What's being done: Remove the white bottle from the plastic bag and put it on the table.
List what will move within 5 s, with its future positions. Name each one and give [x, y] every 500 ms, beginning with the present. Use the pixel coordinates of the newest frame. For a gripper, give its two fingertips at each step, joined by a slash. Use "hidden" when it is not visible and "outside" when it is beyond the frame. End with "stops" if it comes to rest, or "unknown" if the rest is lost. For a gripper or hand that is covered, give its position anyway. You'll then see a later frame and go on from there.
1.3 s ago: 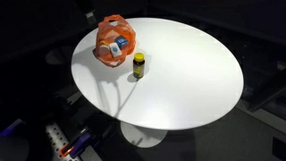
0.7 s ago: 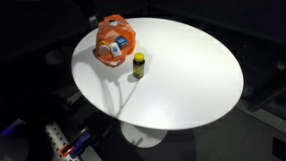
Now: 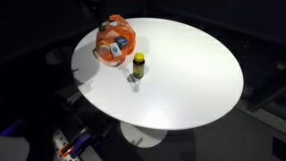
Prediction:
white bottle: [115, 50] [115, 50] [115, 50] [115, 50] [115, 50] [115, 50] [115, 49] [115, 49] [116, 49] [119, 46] [123, 41]
gripper: [102, 31]/[88, 20] [111, 32]/[92, 26] [114, 31]/[95, 26] [117, 38]/[96, 36] [116, 44]/[95, 45] [117, 46]/[98, 47] [120, 47]/[103, 49] [122, 48]/[105, 51] [123, 52]/[112, 54] [123, 50]/[115, 51] [127, 41]/[118, 42]

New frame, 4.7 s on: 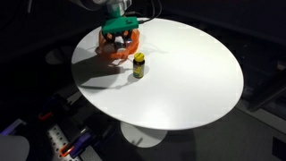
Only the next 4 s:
white bottle: [120, 45] [125, 38] [138, 39] [145, 48] [144, 58] [141, 64] hidden hidden hidden
gripper: [124, 47]/[116, 48] [130, 40]/[121, 40] [144, 41]/[135, 41] [151, 51]/[141, 51] [149, 60]/[139, 60] [145, 67]/[134, 67] [143, 62]/[124, 59] [138, 51]/[119, 45] [136, 31]/[116, 23]

